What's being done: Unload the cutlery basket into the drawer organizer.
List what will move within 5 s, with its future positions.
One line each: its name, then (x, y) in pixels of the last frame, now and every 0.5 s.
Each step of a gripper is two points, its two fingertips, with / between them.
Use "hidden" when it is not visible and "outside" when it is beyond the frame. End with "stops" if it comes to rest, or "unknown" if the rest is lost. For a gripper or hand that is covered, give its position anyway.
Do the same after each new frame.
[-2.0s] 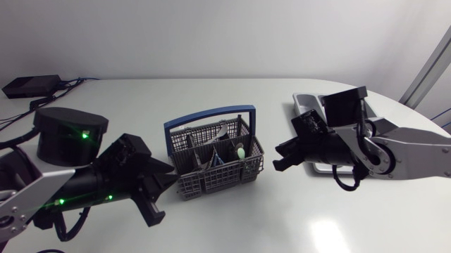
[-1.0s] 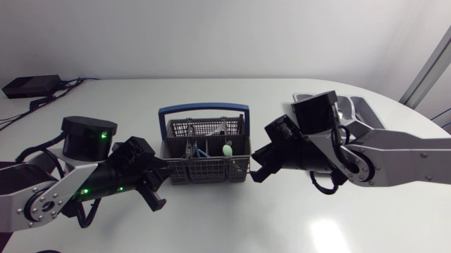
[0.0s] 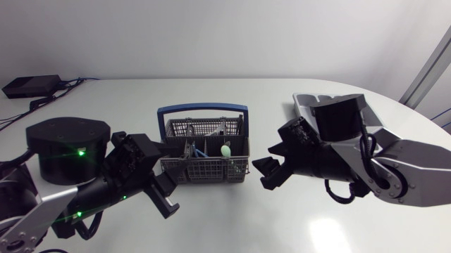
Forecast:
metal fork: (182, 160) (182, 160) (182, 160) (182, 160) (179, 148) (172, 126) (178, 106) (210, 129) (227, 141) (240, 148) (239, 149)
robot's left gripper: (179, 148)/(191, 164) (181, 144)/(192, 156) (186, 142)/(196, 152) (192, 141)/(197, 147) (189, 141)/(190, 141) (179, 114)/(179, 114) (173, 84)/(173, 84) (216, 123)/(216, 123) (243, 132)/(243, 132) (249, 134)/(249, 134) (249, 134)/(250, 134)
robot's right gripper: (252, 165)/(270, 152) (252, 165)/(270, 152) (252, 165)/(270, 152) (252, 166)/(270, 152) (252, 167)/(270, 153) (252, 169)/(271, 155) (261, 163)/(283, 145) (270, 166)/(290, 143) (242, 176)/(259, 146) (231, 161)/(243, 142) (230, 160)/(232, 155)

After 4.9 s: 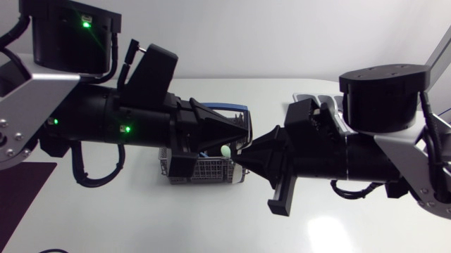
metal fork: (239, 148) (240, 153) (264, 148) (325, 114) (354, 102) (356, 105) (354, 111) (357, 119) (357, 121) (357, 121) hidden
robot's left gripper: (249, 134)/(249, 134) (245, 130)/(249, 135) (222, 104)/(238, 116) (185, 82)/(206, 94) (178, 111)/(198, 128) (174, 121)/(193, 140) (176, 125)/(195, 147) (179, 134)/(197, 157) (189, 141)/(206, 163) (192, 132)/(208, 154) (187, 140)/(197, 161)
robot's right gripper: (230, 160)/(233, 154) (233, 161)/(233, 160) (257, 156)/(257, 156) (326, 122)/(326, 122) (359, 96)/(359, 96) (358, 110)/(358, 110) (350, 114)/(350, 114) (344, 114)/(360, 112) (334, 106)/(360, 102) (322, 127)/(348, 120) (309, 141)/(335, 130)

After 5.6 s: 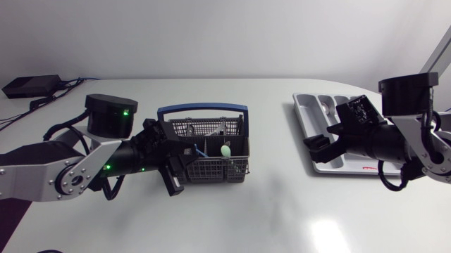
blue chopstick: (197, 157) (197, 157) (196, 147) (182, 104) (210, 120) (233, 143) (237, 140) (258, 134) (303, 125) (324, 119) (319, 128)
robot's left gripper: (196, 145)/(201, 157) (201, 152)/(202, 154) (198, 140)/(198, 141) (169, 80)/(169, 81) (211, 110)/(212, 111) (235, 129)/(236, 130) (238, 127)/(239, 128) (224, 94)/(237, 101) (175, 53)/(192, 57) (172, 120)/(185, 142) (180, 133)/(191, 159)
robot's right gripper: (302, 143)/(327, 131) (299, 143)/(324, 131) (295, 144)/(320, 131) (298, 146)/(324, 130) (280, 148)/(307, 124) (236, 165)/(257, 139) (234, 155)/(240, 147) (238, 156)/(238, 155) (298, 133)/(298, 132) (320, 125)/(320, 125) (316, 134)/(317, 134)

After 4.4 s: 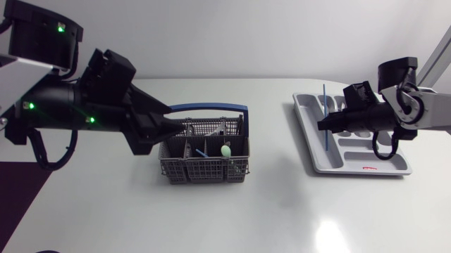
blue chopstick: (326, 117) (319, 126) (321, 138) (321, 138) (321, 138) (321, 138) (321, 138) (321, 138) hidden hidden (321, 138)
blue chopstick: (206, 157) (206, 157) (206, 157) (206, 157) (206, 157) (205, 145) (204, 132) (202, 120) (222, 135) (241, 151) (251, 160)
robot's left gripper: (171, 111)/(186, 130) (176, 132)/(187, 157) (184, 138)/(195, 163) (195, 143)/(203, 162) (204, 146)/(209, 157) (207, 145)/(208, 146) (198, 111)/(198, 112) (196, 91)/(196, 91) (238, 120)/(238, 121) (247, 127)/(248, 127) (248, 122)/(251, 125)
robot's right gripper: (320, 125)/(321, 125) (316, 131)/(317, 131) (310, 137)/(327, 137) (299, 139)/(322, 136) (291, 140)/(314, 135) (287, 143)/(311, 137) (282, 142)/(307, 132) (268, 150)/(294, 128) (244, 160)/(266, 130) (237, 166)/(249, 147) (243, 160)/(244, 159)

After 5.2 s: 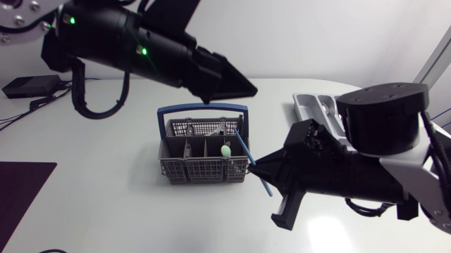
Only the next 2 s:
blue chopstick: (253, 162) (314, 134) (314, 136) (315, 138) (316, 140)
robot's left gripper: (247, 85)/(258, 93) (199, 66)/(218, 75) (205, 112)/(222, 126) (210, 130)/(224, 143) (217, 143)/(228, 154)
robot's right gripper: (249, 169)/(249, 168) (307, 143)/(307, 143) (326, 132)/(326, 132) (321, 139)/(322, 139) (313, 137)/(334, 136)

